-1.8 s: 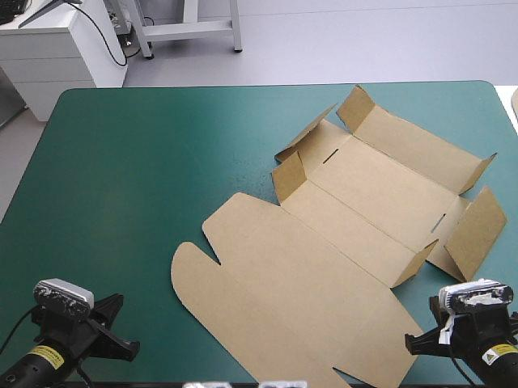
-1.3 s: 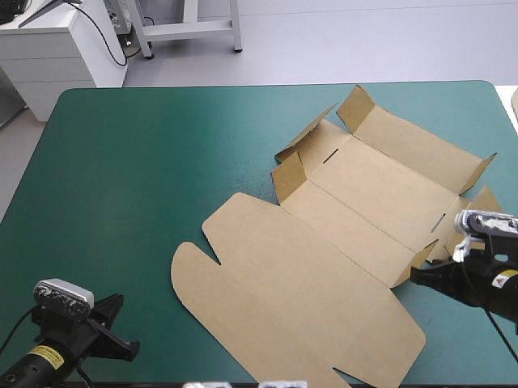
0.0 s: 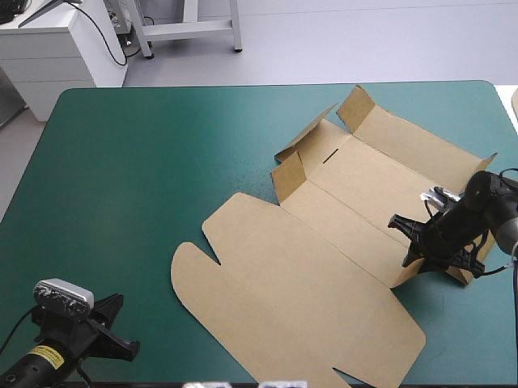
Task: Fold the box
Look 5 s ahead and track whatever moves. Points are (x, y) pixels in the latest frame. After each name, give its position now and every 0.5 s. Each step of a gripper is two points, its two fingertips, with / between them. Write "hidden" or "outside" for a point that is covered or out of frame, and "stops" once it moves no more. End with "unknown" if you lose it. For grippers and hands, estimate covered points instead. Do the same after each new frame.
brown cardboard box: (340, 243) (339, 239) (338, 234) (320, 236) (278, 254) (257, 278) (257, 289) stops
left gripper: (117, 295)/(122, 297) (117, 295)/(122, 297) (117, 295)/(122, 297) (117, 295)/(122, 297) (117, 295)/(122, 297) (117, 295)/(122, 297) (117, 295)/(122, 297) (117, 295)/(122, 297) (119, 290)/(124, 292) (123, 256)/(128, 259) (92, 217)/(97, 221)
right gripper: (404, 265)/(420, 272) (408, 239)/(419, 243) (413, 214)/(419, 214) (367, 178)/(370, 176) (295, 175)/(297, 171) (264, 196)/(265, 192) (300, 186)/(308, 177) (366, 149)/(386, 133) (439, 193)/(466, 184) (457, 236)/(468, 233) (453, 232)/(461, 230)

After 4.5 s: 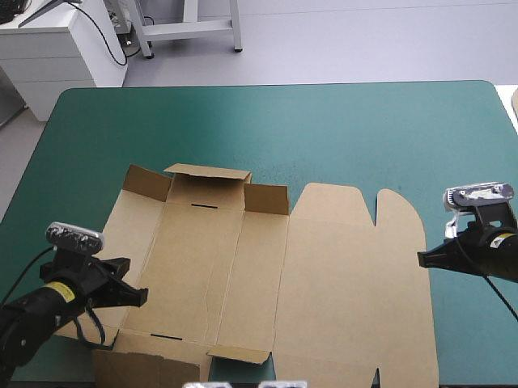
brown cardboard box: (257, 290) (257, 290) (257, 290) (257, 290) (257, 290) (257, 289) (255, 285) (256, 273) (275, 253) (316, 269) (326, 274)
left gripper: (125, 259)/(129, 261) (93, 216)/(98, 219) (77, 238)/(83, 244) (69, 259)/(76, 265) (89, 275)/(97, 271) (107, 274)/(113, 276) (115, 263)/(121, 266) (134, 232)/(139, 236) (193, 161)/(196, 165) (266, 164)/(266, 169) (298, 171)/(297, 176)
right gripper: (457, 236)/(469, 234) (453, 232)/(461, 230) (453, 230)/(460, 229) (453, 229)/(460, 227) (453, 229)/(460, 227) (453, 229)/(460, 227) (453, 229)/(460, 228) (453, 230)/(460, 228) (453, 229)/(460, 228) (450, 225)/(457, 223) (443, 204)/(450, 202)

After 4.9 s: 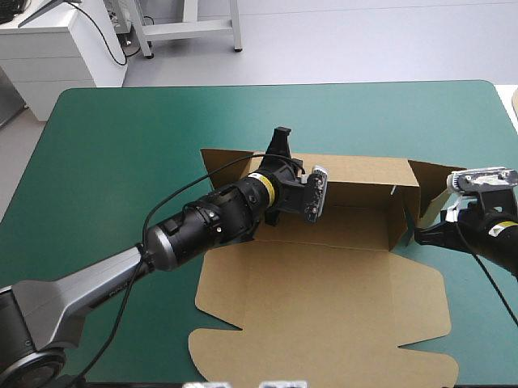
left gripper: (297, 171)/(296, 177) (301, 168)/(300, 173) (303, 165)/(303, 171) stops
right gripper: (443, 213)/(449, 212) (445, 174)/(451, 172) (445, 144)/(451, 143) (432, 166)/(438, 165) (426, 196)/(432, 195) (417, 220)/(423, 218) (415, 220)/(422, 217) (410, 221)/(430, 216) (408, 220)/(431, 214) (397, 211)/(416, 208) (394, 199)/(402, 198)

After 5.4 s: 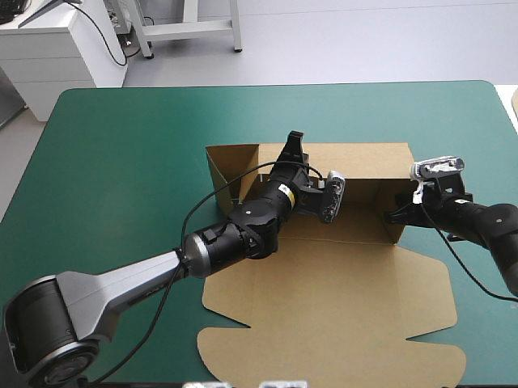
brown cardboard box: (326, 272) (325, 270) (322, 269) (306, 270) (294, 277) (292, 283) (308, 282) (307, 279) (306, 276) (311, 255) (293, 206)
left gripper: (306, 162)/(305, 168) (325, 169)/(321, 190) (330, 169)/(324, 203) (225, 131)/(238, 163) (107, 107)/(140, 126) (75, 123)/(96, 125) (92, 129)/(100, 132) (93, 134)/(100, 137) (93, 139)/(100, 141) (89, 136)/(94, 140) (168, 132)/(170, 136)
right gripper: (396, 198)/(401, 196) (398, 198)/(404, 196) (400, 198)/(405, 197) (401, 203)/(406, 202) (397, 207)/(403, 206) (383, 208)/(388, 207) (361, 204)/(367, 203) (360, 201)/(365, 200) (359, 199)/(364, 198) (362, 171)/(368, 170) (359, 127)/(365, 126)

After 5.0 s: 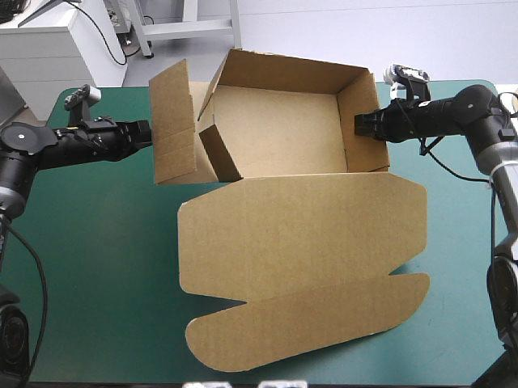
brown cardboard box: (293, 206) (283, 214) (273, 222) (267, 227) (258, 236) (242, 243) (254, 239) (273, 256) (270, 270) stops
left gripper: (168, 132)/(170, 136) (174, 130)/(175, 134) (179, 130)/(180, 135) (178, 147)/(179, 152) (187, 170)/(186, 175) (167, 174)/(174, 175) (161, 167)/(175, 167) (195, 171)/(202, 172) (199, 174)/(211, 176) (173, 141)/(199, 145) (124, 95)/(158, 102)
right gripper: (359, 127)/(365, 126) (342, 129)/(347, 128) (326, 132)/(332, 131) (319, 137)/(325, 137) (308, 147)/(314, 146) (296, 154)/(302, 153) (313, 156)/(318, 155) (333, 175)/(339, 174) (329, 185)/(341, 184) (322, 169)/(346, 166) (329, 167)/(353, 163)

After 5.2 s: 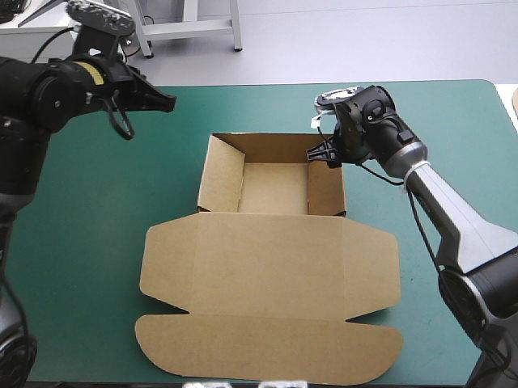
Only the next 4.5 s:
brown cardboard box: (270, 268) (271, 267) (273, 267) (274, 268) (344, 236) (431, 227) (457, 241) stops
left gripper: (107, 79)/(144, 87) (85, 160)/(117, 168) (93, 256)/(114, 264) (104, 307)/(111, 310) (103, 313)/(109, 316) stops
right gripper: (332, 167)/(355, 162) (331, 182)/(345, 180) (332, 188)/(338, 187) (332, 188)/(338, 187) (404, 161)/(410, 161) (511, 166)/(511, 167) outside outside (487, 243)/(512, 241) (446, 309)/(467, 307)

